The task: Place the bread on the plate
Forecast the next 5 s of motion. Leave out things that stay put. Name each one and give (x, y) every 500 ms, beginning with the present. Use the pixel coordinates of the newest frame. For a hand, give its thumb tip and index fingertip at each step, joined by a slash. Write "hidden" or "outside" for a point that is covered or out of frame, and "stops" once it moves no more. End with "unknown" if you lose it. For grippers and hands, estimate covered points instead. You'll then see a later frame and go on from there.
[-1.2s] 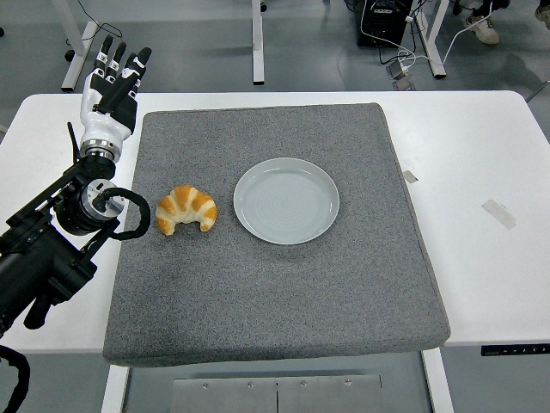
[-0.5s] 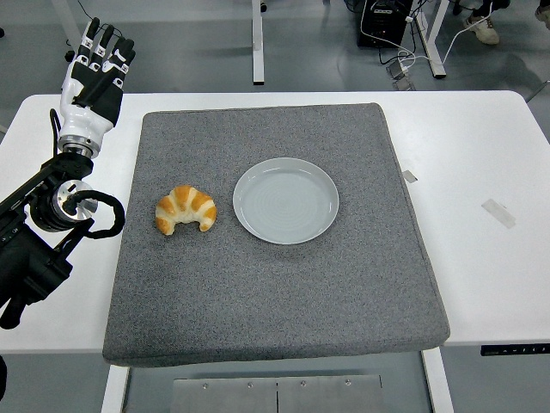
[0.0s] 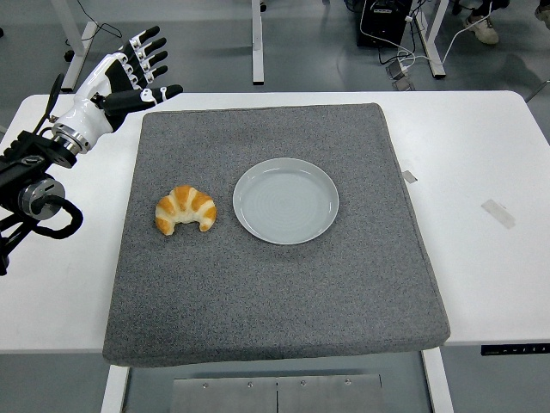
croissant: (186, 209) (186, 209) (186, 209) (186, 209) (186, 209) (186, 209) (186, 205) (192, 182) (222, 155) (261, 148) (272, 165)
black and white robot hand: (182, 89)/(158, 28) (167, 174)/(178, 102) (157, 208)/(180, 140) (180, 214)/(206, 153) (191, 219)/(217, 164) (193, 223)/(220, 176) (194, 222)/(219, 187) (200, 194)/(220, 170) (235, 165)/(249, 140) (273, 160)/(290, 137) (283, 177)/(301, 156)

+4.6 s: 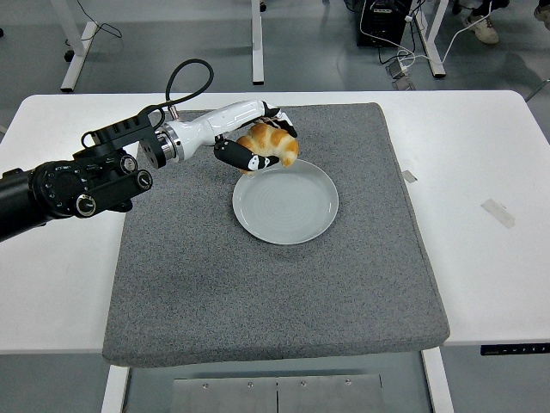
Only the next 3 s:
croissant: (267, 147) (273, 169) (281, 189) (289, 196) stops
black and white robot hand: (279, 159)/(297, 136) (284, 182)/(302, 160) (292, 202)/(311, 183) (300, 208)/(318, 189) (297, 208)/(317, 184) (293, 215)/(324, 155) (302, 176)/(319, 107)

